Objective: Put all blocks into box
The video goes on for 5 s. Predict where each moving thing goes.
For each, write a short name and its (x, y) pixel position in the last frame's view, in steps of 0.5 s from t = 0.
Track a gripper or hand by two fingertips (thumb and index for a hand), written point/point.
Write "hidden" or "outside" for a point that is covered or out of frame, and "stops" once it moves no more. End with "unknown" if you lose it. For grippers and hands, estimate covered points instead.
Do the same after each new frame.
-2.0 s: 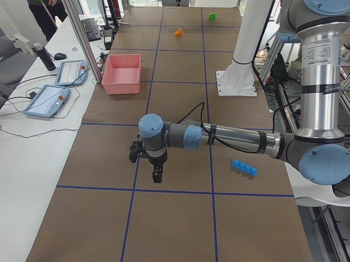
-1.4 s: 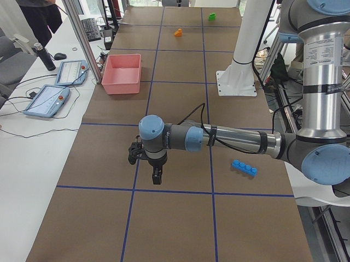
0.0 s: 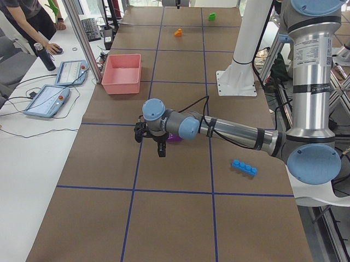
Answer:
orange block: (178, 33) (178, 33) (178, 33) (178, 33) (179, 32) (168, 34) (152, 37) (138, 51) (132, 64) (133, 76) (133, 78)
purple block: (174, 138) (174, 138) (174, 138) (174, 138) (174, 138) (174, 138) (174, 138) (172, 130) (162, 112) (142, 81) (124, 70)
robot's left gripper: (163, 155)/(164, 138) (166, 147)/(166, 131) (166, 145)/(166, 130) (166, 145)/(167, 130) (170, 147)/(170, 134) (175, 141)/(174, 130) (174, 141)/(174, 131) (175, 137)/(175, 133) (167, 114)/(167, 110) (145, 82)/(145, 78) (126, 72)/(125, 68)
robot's right gripper: (179, 9)/(177, 6) (178, 21)/(176, 18) (177, 33)/(175, 29) (179, 36)/(177, 32) (179, 35)/(178, 34) (171, 34)/(171, 33) (150, 39)/(151, 37) (133, 51)/(135, 50) (128, 64)/(131, 62) (126, 64)/(132, 61) (124, 49)/(130, 45)

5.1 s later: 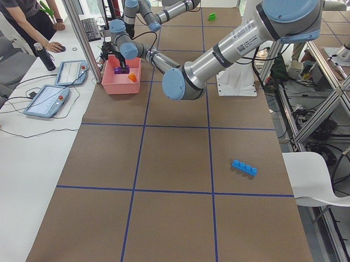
purple block: (122, 70) (126, 79) (127, 83) stops
small blue block: hidden hidden hidden hidden hidden hidden hidden hidden (124, 47) (120, 63) (115, 79)
robot's left gripper: (124, 72)/(124, 68) (121, 73)/(120, 67) (119, 69)/(116, 57) (118, 75)/(115, 62) (119, 80)/(117, 67) (119, 80)/(117, 67) (123, 85)/(121, 71) (151, 121)/(153, 106) (185, 147)/(188, 134) (208, 159)/(212, 145) (225, 165)/(230, 152)
robot's right gripper: (124, 47)/(130, 44) (130, 45)/(135, 40) (132, 50)/(137, 45) (133, 56)/(138, 51) (133, 59)/(139, 54) (136, 59)/(138, 56) (132, 51)/(134, 50) (128, 36)/(130, 35) (122, 48)/(125, 46) (121, 59)/(124, 58) (118, 53)/(125, 51)

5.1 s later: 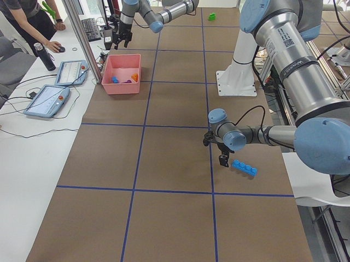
long blue block: (244, 168) (244, 168) (237, 160) (223, 146) (204, 126) (172, 99) (150, 86) (129, 72) (116, 69) (112, 75) (111, 77)
hand on the left: (56, 51)/(60, 50) (57, 52)/(62, 50) (58, 50)/(63, 47) (58, 46)/(63, 43) (58, 45)/(64, 42) (58, 52)/(62, 50) (58, 52)/(63, 50) (58, 52)/(63, 50) (46, 42)/(49, 42) (22, 22)/(20, 25) (21, 16)/(19, 20)
hand on the right: (56, 28)/(60, 31) (56, 28)/(60, 31) (56, 28)/(60, 31) (56, 28)/(60, 31) (56, 28)/(60, 31) (56, 28)/(60, 31) (56, 28)/(60, 31) (56, 28)/(60, 31) (52, 23)/(56, 26) (45, 14)/(49, 17) outside
robot's left gripper: (226, 166)/(231, 153) (233, 169)/(239, 157) (240, 167)/(244, 159) (235, 159)/(237, 154) (201, 129)/(202, 124) (165, 92)/(166, 88) (137, 67)/(138, 63) (119, 64)/(119, 60) (115, 69)/(115, 65) (115, 70)/(115, 64) (112, 64)/(113, 53)
robot's right gripper: (117, 50)/(125, 48) (121, 25)/(129, 24) (145, 19)/(151, 17) (171, 18)/(175, 15) (190, 17)/(190, 12) (201, 13)/(198, 9) (210, 12)/(205, 9) (215, 14)/(210, 11) (218, 15)/(213, 13) (217, 16)/(213, 14) (215, 17)/(214, 16)

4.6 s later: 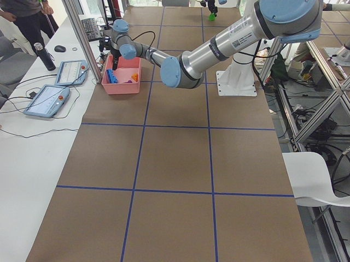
green block: (212, 17) (205, 16) (191, 17) (160, 23) (136, 41) (127, 54) (127, 64) (126, 73) stops
hand on the left: (16, 17)/(13, 21) (22, 15)/(21, 19) (22, 11)/(23, 16) (8, 4)/(9, 11) outside outside outside outside outside (13, 6)/(12, 13) (32, 6)/(31, 12)
robot's left gripper: (114, 70)/(115, 61) (112, 62)/(113, 51) (118, 77)/(121, 66) (120, 114)/(127, 102) (115, 144)/(125, 131) (115, 151)/(126, 137) (120, 155)/(130, 140) (130, 171)/(139, 154) (147, 182)/(154, 163) (153, 187)/(159, 168) (154, 190)/(160, 171)
robot's right gripper: (217, 16)/(213, 15) (214, 17)/(212, 16) (194, 17)/(193, 16) (162, 25)/(162, 24) (137, 42)/(138, 41) (128, 58)/(130, 55) (132, 47)/(136, 43) (155, 27)/(156, 23) (173, 11)/(173, 7) (179, 8)/(179, 4) (181, 7)/(180, 3)

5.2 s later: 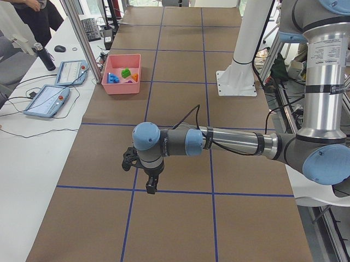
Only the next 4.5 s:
robot's left gripper: (155, 190)/(160, 171) (161, 192)/(166, 172) (167, 191)/(170, 170) (167, 183)/(169, 163) (166, 182)/(168, 163) (165, 180)/(168, 160) (163, 178)/(166, 158) (161, 176)/(165, 156) stops

